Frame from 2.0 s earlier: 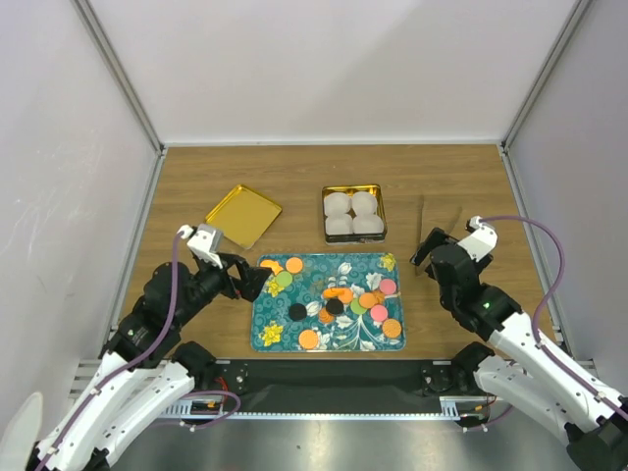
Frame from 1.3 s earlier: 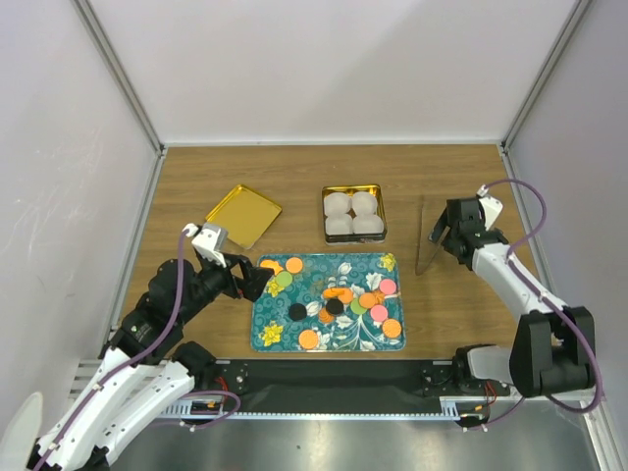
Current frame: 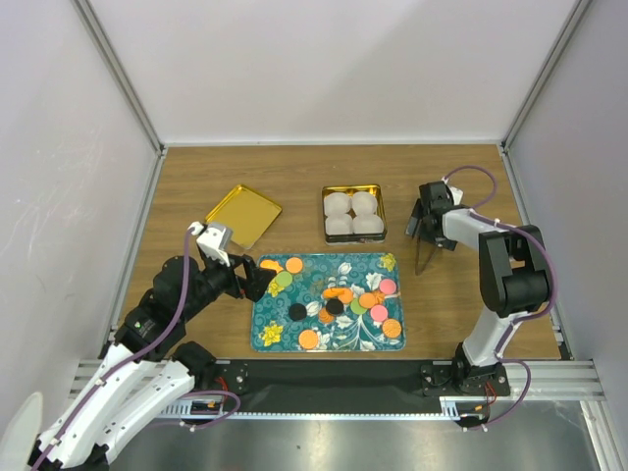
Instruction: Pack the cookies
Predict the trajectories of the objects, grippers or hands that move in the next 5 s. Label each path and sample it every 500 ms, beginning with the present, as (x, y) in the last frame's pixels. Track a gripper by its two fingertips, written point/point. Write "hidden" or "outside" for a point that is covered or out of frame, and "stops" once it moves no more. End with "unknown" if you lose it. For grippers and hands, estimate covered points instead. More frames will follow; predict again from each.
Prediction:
metal tongs: (427, 235) (425, 235) (428, 209) (390, 234) (368, 271) (362, 296) (360, 302) (360, 308) (360, 299) (373, 231) (359, 208)
orange fish-shaped cookie: (334, 292) (334, 292) (334, 292) (334, 292) (334, 292) (334, 292) (334, 292) (334, 292) (334, 286) (346, 209) (339, 192)
robot's right gripper: (417, 235)/(444, 245) (419, 234)/(442, 241) (417, 216)/(439, 222) (387, 227)/(406, 227) (356, 280)/(375, 272) (364, 306)/(381, 294) (361, 313)/(378, 299) (360, 312)/(371, 302) (359, 306)/(366, 300) (367, 236)/(376, 234) (353, 209)/(360, 208)

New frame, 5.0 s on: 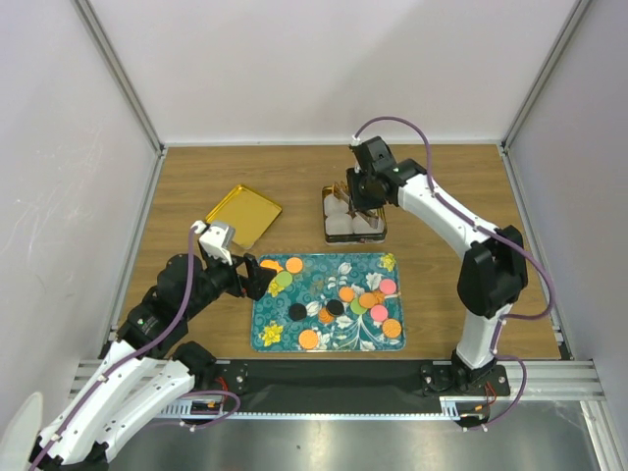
metal tongs: (357, 206) (352, 209) (353, 209) (359, 208) (360, 241) (353, 308) (333, 322) (328, 324) (327, 325) (327, 323) (339, 301)
black round cookie: (297, 312) (297, 312) (297, 312) (297, 312) (297, 312) (297, 312) (297, 312) (297, 312) (298, 310) (299, 308) (310, 284)
robot's right gripper: (352, 209)/(360, 208) (348, 212)/(356, 211) (348, 214)/(359, 212) (353, 208)/(368, 206) (351, 248)/(369, 241) (346, 316)/(362, 304) (326, 327)/(342, 313) (320, 328)/(337, 314) (320, 331)/(333, 318) (322, 332)/(335, 319) (331, 313)/(341, 304)

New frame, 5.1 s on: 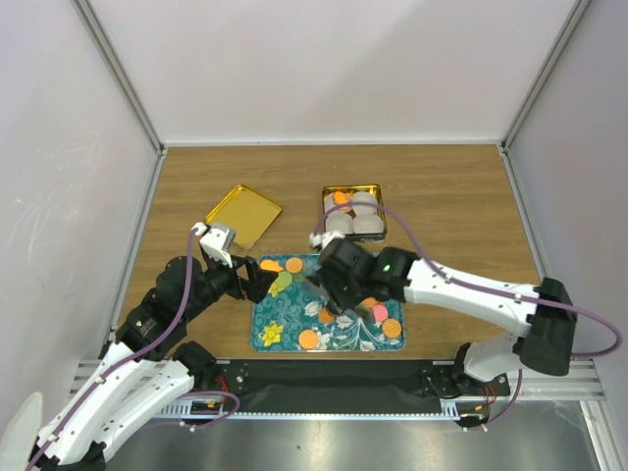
metal tongs: (341, 297) (367, 231) (374, 212) (371, 213) (366, 226) (356, 290) (366, 318) (367, 322) stops
black round cookie: (312, 281) (346, 214) (359, 199) (358, 204) stops
robot's right gripper: (334, 304)/(345, 296) (372, 222)/(384, 221) (371, 215)/(383, 215) (369, 218)/(385, 217) (361, 213)/(380, 211) (351, 306)/(367, 297) (358, 326)/(374, 317) (360, 331)/(376, 322) stops

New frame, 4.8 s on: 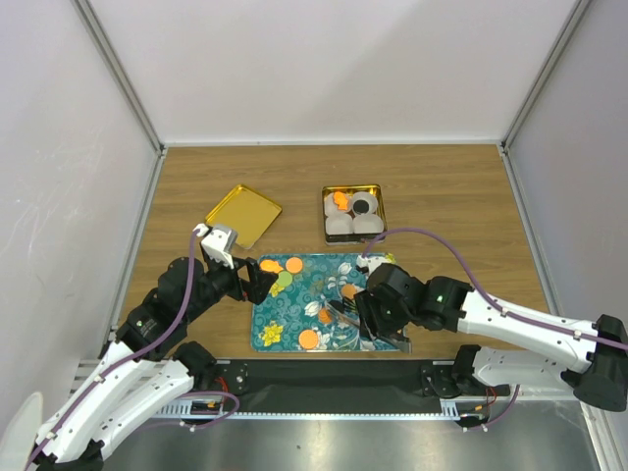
metal tongs: (369, 324) (367, 322) (370, 290) (373, 252) (361, 239) (357, 234) (357, 233) (357, 229) (368, 242) (369, 295) (370, 302)
black round cookie: (336, 306) (335, 305) (340, 268) (346, 226) (340, 222) (338, 221) (339, 222) (338, 229) stops
robot's right gripper: (362, 332)/(377, 325) (361, 329)/(374, 323) (361, 318)/(373, 313) (367, 256)/(379, 254) (355, 238)/(367, 236) (354, 240)/(366, 238) (354, 241)/(369, 238) (354, 237)/(371, 234) (360, 250)/(377, 245) (365, 300)/(382, 291) (366, 307)/(383, 298)

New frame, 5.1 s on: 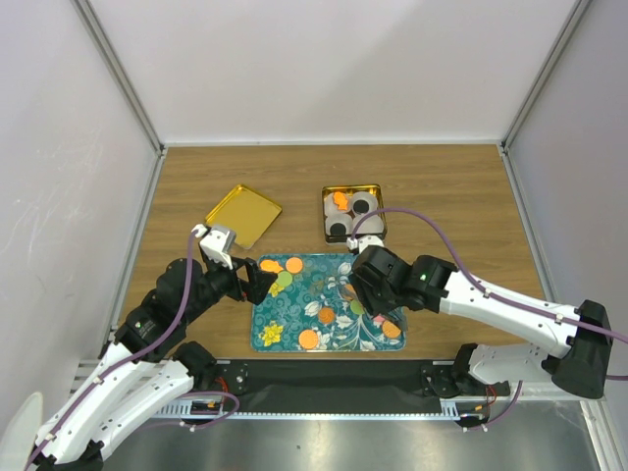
metal tongs: (370, 303) (371, 305) (370, 306) (373, 292) (379, 251) (383, 230) (381, 231) (382, 234) (392, 229) (428, 213) (445, 215)
orange round cookie: (348, 291) (348, 291) (349, 290) (352, 275) (362, 232) (368, 214) (367, 218) (368, 225) (368, 229) stops
robot's right gripper: (366, 308)/(383, 299) (365, 311)/(382, 302) (367, 312)/(380, 304) (368, 302)/(379, 296) (376, 244)/(387, 242) (380, 234)/(391, 233) (379, 236)/(391, 235) (378, 239)/(394, 238) (378, 237)/(394, 236) (410, 215)/(427, 218) (443, 215)/(459, 223)

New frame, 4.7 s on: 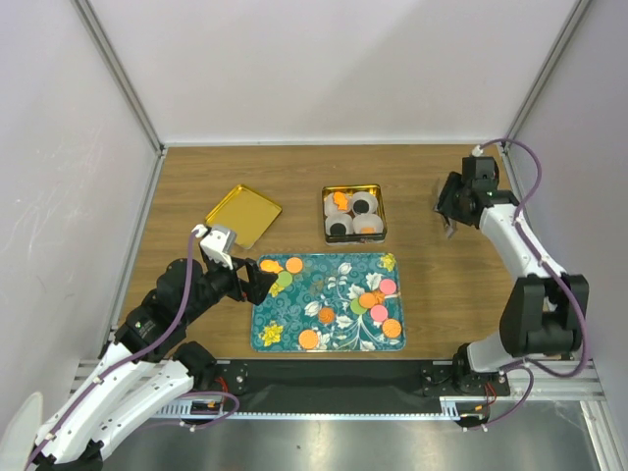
metal tongs: (446, 205) (444, 223) stops
square gold tin lid: (243, 216) (243, 216) (243, 216) (243, 216) (243, 216) (243, 216) (243, 216) (241, 216) (241, 208) (270, 163) (323, 141)
robot's left gripper: (246, 261)/(276, 273) (246, 261)/(276, 273) (248, 262)/(279, 274) (250, 264)/(281, 275) (247, 258)/(280, 266) (243, 226)/(265, 227) (255, 222)/(270, 225) (259, 223)/(269, 225) (265, 216)/(265, 216) (286, 152)/(286, 152) (321, 131)/(321, 131)
robot's right gripper: (437, 209)/(453, 216) (438, 222)/(457, 231) (431, 227)/(457, 240) (438, 214)/(467, 229) (397, 216)/(430, 223) (386, 222)/(419, 227) (385, 224)/(418, 228) (387, 228)/(419, 232) (386, 229)/(418, 233) (381, 214)/(407, 219) (374, 164)/(382, 171)

